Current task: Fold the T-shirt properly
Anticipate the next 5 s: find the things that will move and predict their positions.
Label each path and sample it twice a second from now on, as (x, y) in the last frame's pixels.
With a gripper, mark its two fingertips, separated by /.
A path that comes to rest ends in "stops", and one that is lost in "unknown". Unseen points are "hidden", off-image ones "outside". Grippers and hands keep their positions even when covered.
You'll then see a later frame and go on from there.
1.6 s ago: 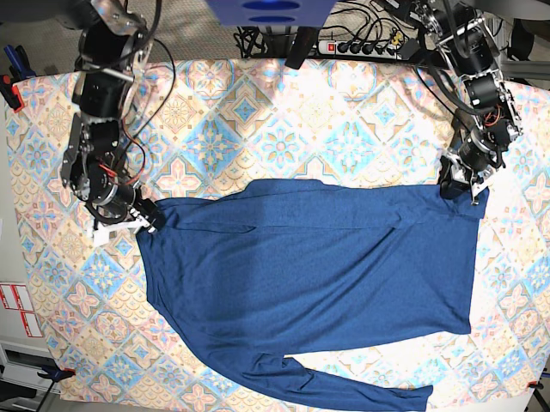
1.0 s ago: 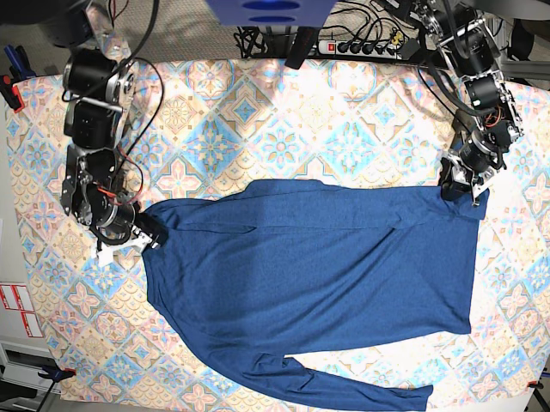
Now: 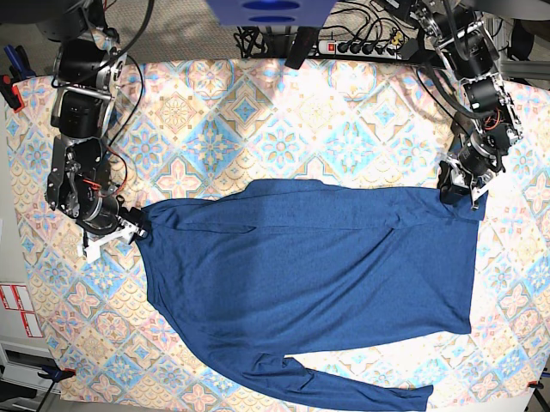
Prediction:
blue long-sleeved T-shirt: (308, 276) (307, 275) (307, 275) (305, 270) (297, 250) (284, 225) (281, 215) (283, 212) stops
robot's left gripper: (444, 202)/(444, 204) (444, 202)/(445, 204) (444, 202)/(444, 204) (441, 194)/(441, 196) (441, 169)/(441, 171) (429, 134)/(429, 135) (424, 118)/(424, 120) (430, 119)/(429, 121) (430, 108)/(428, 117) (475, 195)/(473, 204) (476, 247)/(474, 257)
robot's right gripper: (152, 225)/(135, 215) (173, 218)/(156, 210) (190, 211)/(180, 207) (166, 194)/(165, 193) (147, 177)/(145, 176) (124, 138)/(123, 137) (121, 135)/(120, 135) (102, 136)/(95, 130) (99, 137)/(92, 130) (107, 190)/(99, 184) (132, 241)/(121, 236)

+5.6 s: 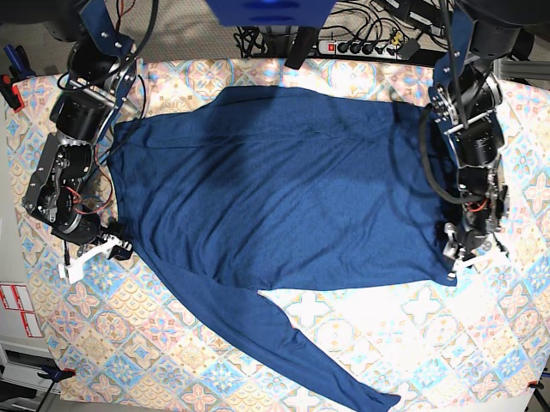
robot's left gripper: (453, 255)/(449, 264) (457, 239)/(453, 248) (454, 237)/(450, 247) (437, 235)/(433, 244) (463, 239)/(459, 249) (473, 221)/(469, 231) (459, 225)/(455, 237) (453, 231)/(446, 246) (438, 233)/(431, 248) (420, 241)/(419, 242) (423, 245)/(423, 246)
robot's right gripper: (133, 245)/(123, 240) (133, 243)/(123, 238) (138, 247)/(128, 242) (138, 247)/(128, 242) (138, 248)/(128, 243) (139, 246)/(129, 241) (139, 246)/(129, 241) (139, 246)/(129, 241) (139, 246)/(129, 241) (139, 246)/(129, 241) (151, 259)/(140, 256)

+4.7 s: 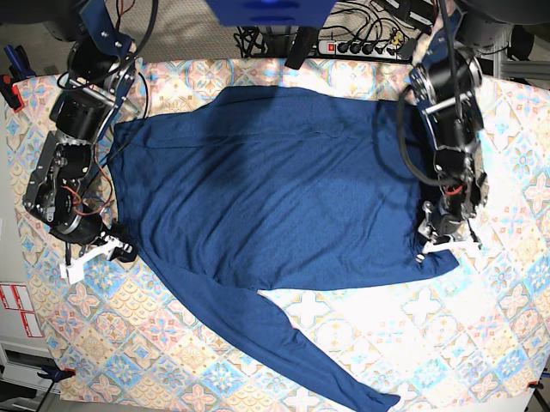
blue long-sleeved T-shirt: (284, 210) (284, 209) (283, 209) (283, 209) (282, 209) (280, 212) (278, 211) (274, 201) (271, 195) stops
robot's left gripper: (417, 238)/(416, 239) (426, 234)/(425, 235) (429, 230)/(429, 231) (427, 228)/(427, 229) (427, 228)/(427, 229) (434, 226)/(433, 227) (443, 215)/(443, 216) (460, 202)/(459, 203) (469, 194)/(468, 195) (465, 194)/(464, 194) (451, 175)/(450, 175)
robot's right gripper: (139, 246)/(129, 241) (153, 253)/(138, 253) (150, 238)/(130, 242) (144, 235)/(124, 236) (136, 236)/(135, 236) (118, 250)/(116, 250) (122, 226)/(120, 226) (98, 214)/(96, 214) (92, 200)/(90, 200) (104, 216)/(103, 216) (110, 199)/(108, 200)

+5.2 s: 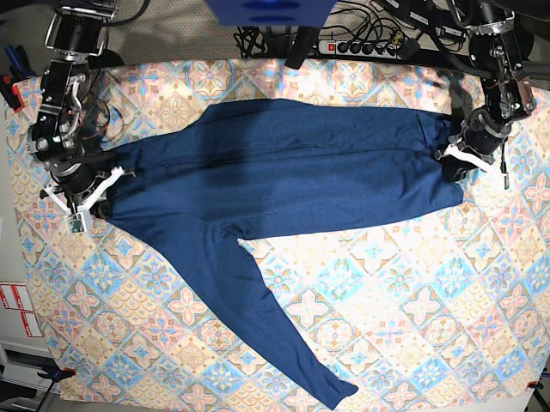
robot's left gripper: (449, 178)/(448, 179) (464, 170)/(463, 170) (474, 168)/(463, 169) (487, 186)/(471, 191) (471, 204)/(456, 212) (470, 195)/(456, 204) (467, 195)/(454, 205) (445, 200)/(444, 201) (452, 212)/(451, 213) (454, 176)/(452, 176) (442, 164)/(441, 164)
robot's right gripper: (108, 201)/(106, 201) (109, 191)/(107, 191) (115, 194)/(99, 197) (143, 234)/(127, 236) (165, 244)/(149, 247) (166, 245)/(151, 247) (166, 255)/(150, 258) (165, 248)/(150, 251) stops

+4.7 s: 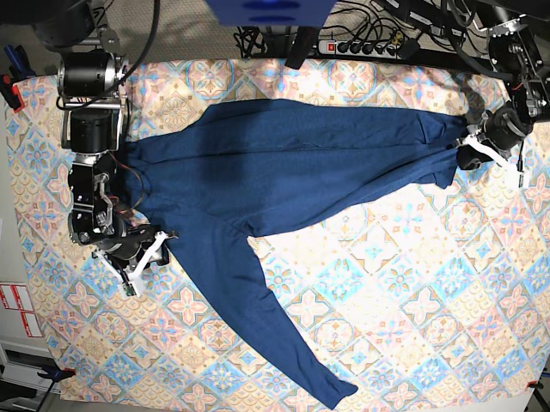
blue long-sleeved T-shirt: (269, 189) (269, 188) (268, 188) (268, 188) (268, 188) (268, 188) (268, 188) (268, 188) (264, 186) (260, 179) (258, 170)
robot's left gripper: (460, 166)/(459, 166) (428, 170)/(427, 170) (428, 169)/(427, 169) (437, 171)/(436, 171) (437, 171)/(436, 171) (438, 173)/(437, 173) stops
robot's right gripper: (165, 249)/(150, 252) (166, 249)/(150, 252) (191, 267)/(171, 275) (182, 236)/(163, 241) (172, 236)/(171, 236) (172, 236)/(171, 236) (186, 240)/(163, 246) (182, 235)/(163, 238) (149, 252)/(148, 252) (111, 205)/(110, 205) (100, 178)/(99, 178)

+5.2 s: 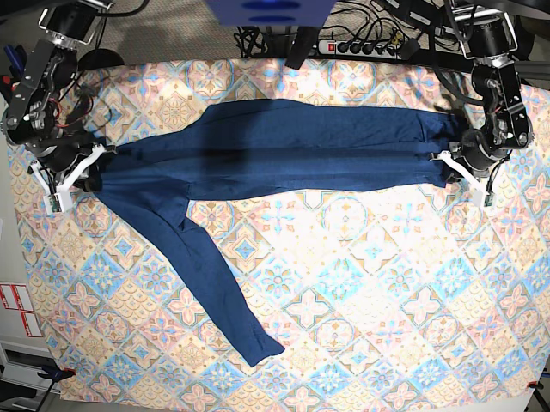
robot's left gripper: (446, 175)/(445, 175) (452, 167)/(450, 167) (458, 165)/(447, 165) (484, 182)/(470, 187) (475, 182)/(463, 187) (473, 178)/(461, 184) stops
robot's right gripper: (99, 177)/(98, 177) (100, 173)/(100, 173) (115, 156)/(99, 161) (137, 239)/(120, 244) (177, 252)/(163, 255) (180, 256)/(167, 257) (189, 237)/(175, 240) (212, 228)/(211, 228) (185, 208)/(185, 208) (191, 233)/(184, 237) (197, 233)/(176, 244)

